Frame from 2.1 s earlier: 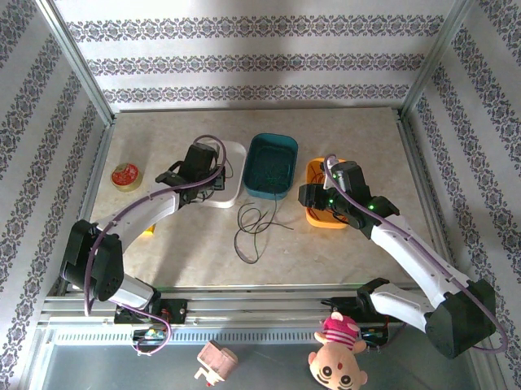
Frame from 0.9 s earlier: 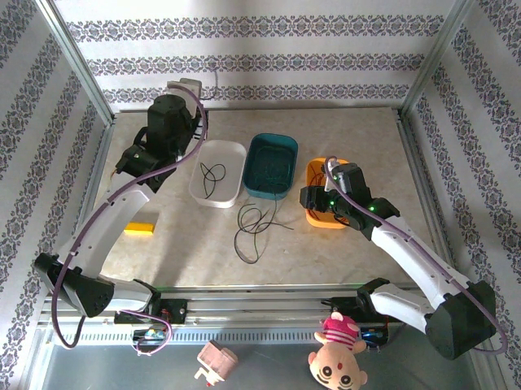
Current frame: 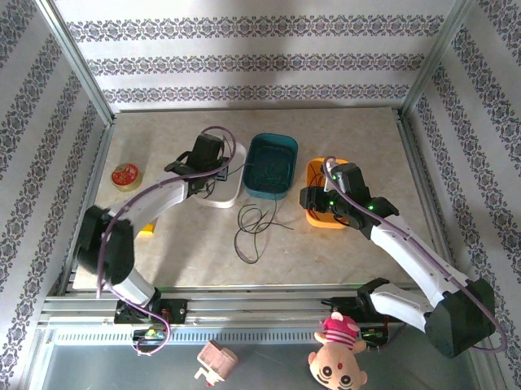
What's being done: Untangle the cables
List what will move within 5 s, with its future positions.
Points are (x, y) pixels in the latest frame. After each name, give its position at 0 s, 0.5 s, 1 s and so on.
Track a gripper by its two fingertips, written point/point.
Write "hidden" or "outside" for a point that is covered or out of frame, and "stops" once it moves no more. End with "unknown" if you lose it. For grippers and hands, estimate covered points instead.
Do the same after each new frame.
robot's left gripper: (218, 164)/(218, 164) (215, 171)/(232, 174) (241, 172)/(262, 186) (252, 217)/(266, 232) (261, 215)/(262, 216) (268, 189)/(270, 190) (261, 214)/(267, 221) (260, 218)/(262, 221) (260, 216)/(260, 216) (255, 208)/(259, 211) (254, 221)/(259, 225)

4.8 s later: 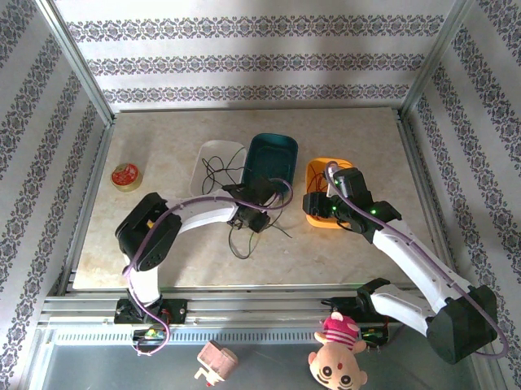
thin black cable: (255, 214) (254, 203) (255, 193) (263, 194) (271, 198) (285, 203) (299, 208) (302, 208) (289, 206) (275, 196) (248, 179)
green and black cable: (250, 236) (249, 220) (251, 208) (261, 212) (265, 218) (274, 225) (282, 233) (285, 236) stops
robot's left gripper: (253, 217)/(261, 223) (256, 221)/(256, 221) (261, 188)/(261, 188) (272, 191)/(272, 191) (276, 193)/(276, 193) (278, 196)/(278, 196) (257, 205)/(263, 209) (253, 206)/(271, 221) (271, 201)/(284, 216) (280, 196)/(280, 196) (243, 169)/(243, 169)
robot's right gripper: (306, 201)/(321, 201) (306, 201)/(321, 201) (306, 201)/(321, 201) (284, 205)/(298, 204) (259, 214)/(270, 211) (259, 206)/(266, 203) (288, 199)/(289, 199) (288, 193)/(288, 193) (274, 191)/(274, 191) (271, 186)/(271, 186) (290, 180)/(301, 182)

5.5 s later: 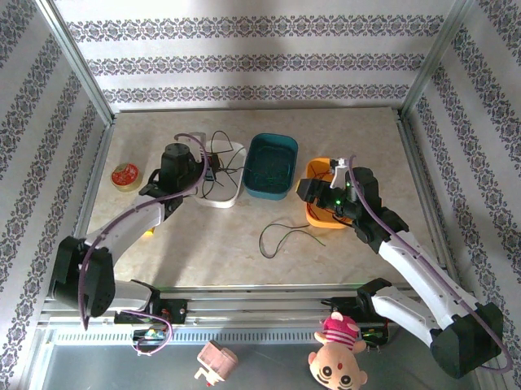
thin black cable: (221, 163) (220, 168) (219, 173) (218, 179) stops
green and black cable: (285, 236) (285, 236) (285, 236) (285, 236) (278, 219) (272, 201) (243, 183) (222, 172) stops
orange bin with red cables: (328, 193) (328, 193) (328, 193) (328, 193) (328, 193) (328, 193) (328, 193) (328, 193) (328, 193) (330, 189) (330, 182)
robot's left gripper: (217, 157)/(217, 157) (198, 167)/(221, 167) (254, 220)/(270, 236) (264, 228)/(280, 250) (276, 241)/(276, 241) (278, 206)/(278, 206) (233, 161)/(233, 161) (206, 162)/(227, 161) (159, 173)/(186, 169) (150, 203)/(176, 197) (149, 204)/(174, 197)
robot's right gripper: (298, 184)/(310, 187) (296, 190)/(310, 192) (300, 191)/(315, 194) (304, 193)/(319, 196) (310, 190)/(324, 194) (311, 189)/(326, 193) (308, 190)/(322, 193) (307, 192)/(321, 195) (336, 189)/(354, 194) (325, 228)/(343, 231) (328, 229)/(345, 233)

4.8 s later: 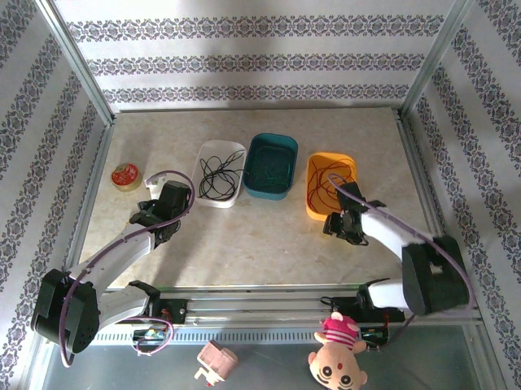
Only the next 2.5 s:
orange bin with red cables: (331, 186) (330, 175) (329, 164) (329, 160) stops
robot's left gripper: (150, 204)/(175, 197) (143, 201)/(171, 192) (133, 191)/(162, 183) (145, 185)/(173, 182) (149, 183)/(177, 182) (151, 182)/(179, 180)
robot's right gripper: (329, 230)/(346, 235) (322, 206)/(339, 209) (333, 193)/(353, 196) (345, 183)/(368, 185) (348, 173)/(376, 177) (342, 173)/(370, 176)

